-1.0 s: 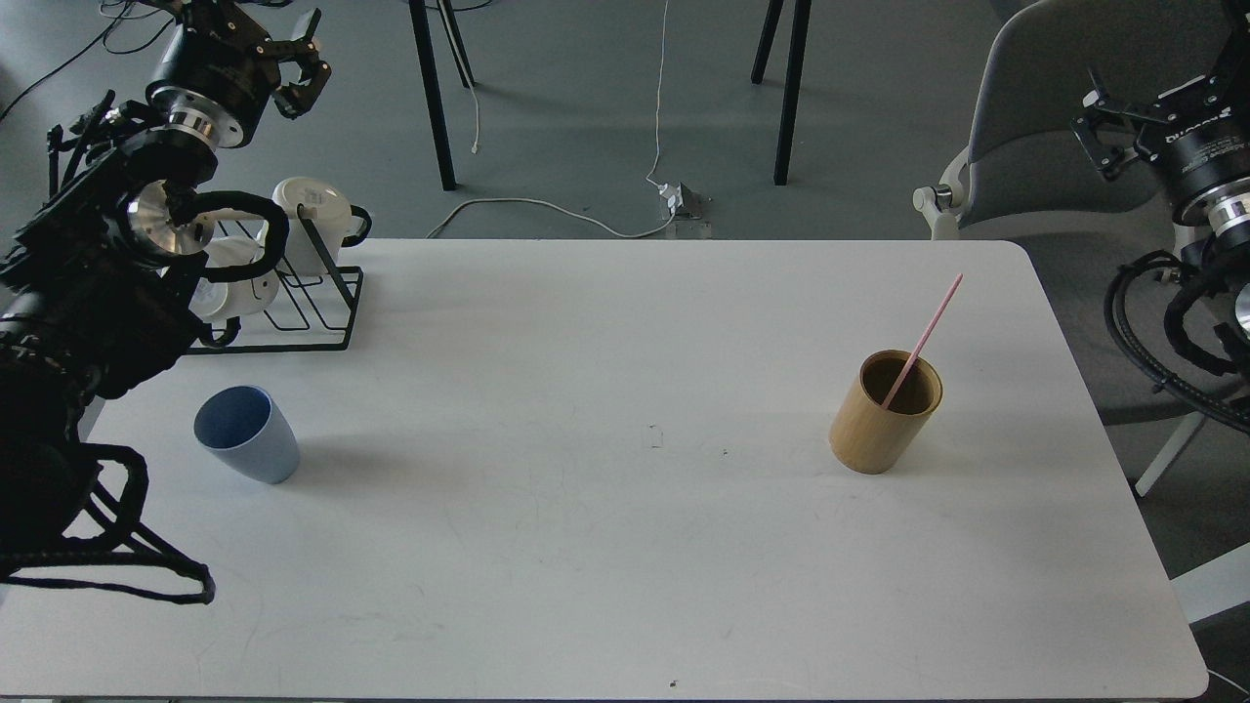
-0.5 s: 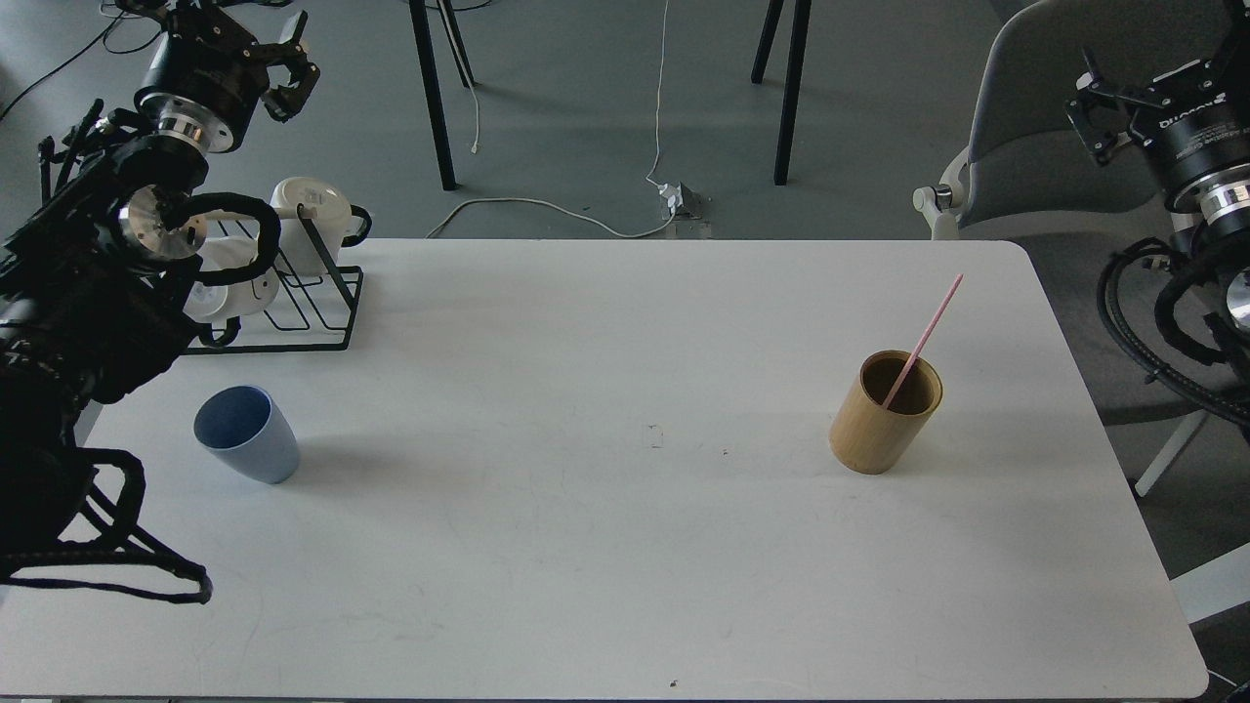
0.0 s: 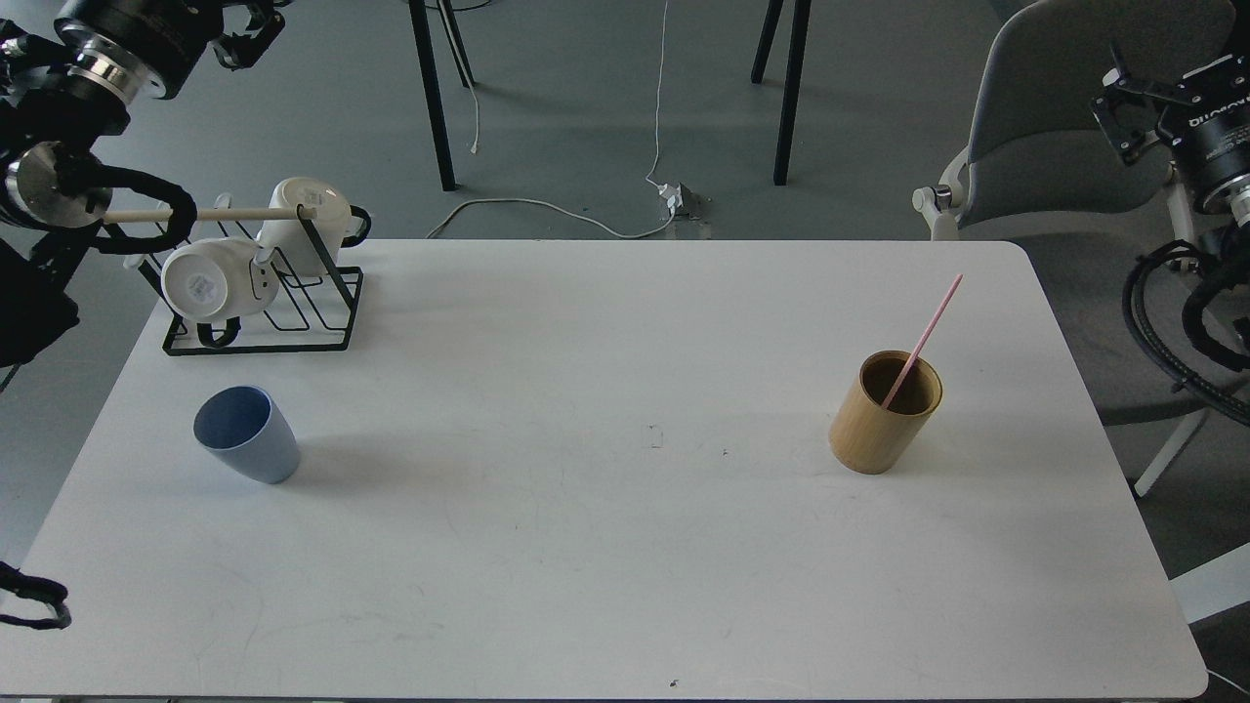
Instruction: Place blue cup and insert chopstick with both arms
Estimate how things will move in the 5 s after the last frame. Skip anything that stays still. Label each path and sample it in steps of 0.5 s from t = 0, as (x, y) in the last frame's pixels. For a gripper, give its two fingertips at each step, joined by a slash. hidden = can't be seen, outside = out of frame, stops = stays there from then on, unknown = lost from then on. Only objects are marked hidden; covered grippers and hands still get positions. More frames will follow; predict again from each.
blue cup: (246, 434) (246, 434) (246, 434) (246, 434) (248, 434) (384, 360) (559, 323) (678, 436) (665, 445) stops
robot's left gripper: outside (316, 47)/(280, 88) (282, 325)/(225, 317) (243, 390)/(191, 379) (207, 410)/(197, 408) (264, 371)/(261, 370) (543, 275)/(541, 273) (668, 395)/(666, 392) (653, 415)/(645, 402) (718, 335)/(666, 304) outside/(580, 63)
robot's right gripper: outside/(1120, 34) outside/(1127, 69) (1243, 33)/(1119, 87) (1243, 38)/(1119, 91) (1235, 38)/(1112, 91) (1239, 25)/(1115, 79) outside outside outside outside outside/(1152, 40)

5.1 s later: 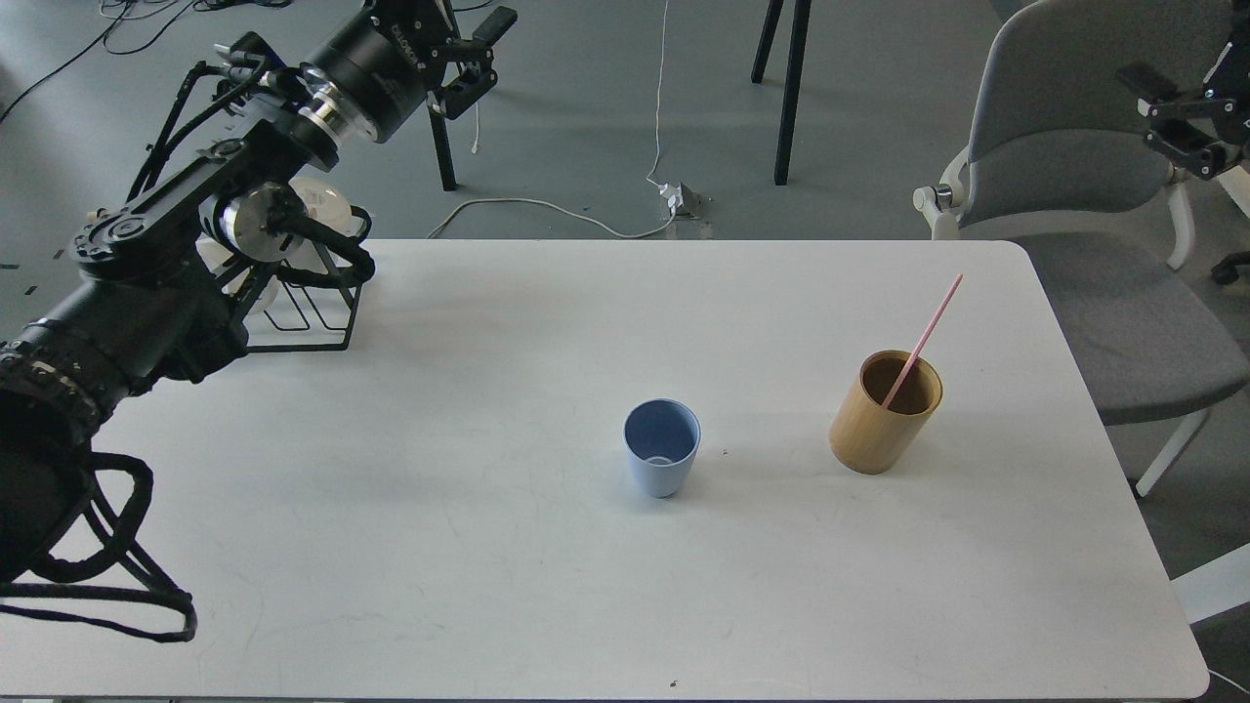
pink chopstick: (914, 359) (914, 359) (914, 359) (905, 348) (919, 282) (924, 111) (794, 216) (686, 322) (670, 362) (672, 385) (677, 386)
robot's left gripper: outside/(521, 26) outside/(361, 29) outside/(340, 70) (236, 1)/(325, 71) outside/(288, 54) outside/(278, 48) outside/(289, 56) stops
robot's right gripper: outside/(1134, 53) (989, 138)/(1036, 177) (925, 305)/(972, 308) (888, 327)/(888, 327) (910, 265)/(910, 265) (930, 70)/(930, 70) (693, 241)/(694, 241) (674, 298)/(674, 298) (653, 329)/(663, 328) (644, 318)/(704, 314) outside/(866, 32)

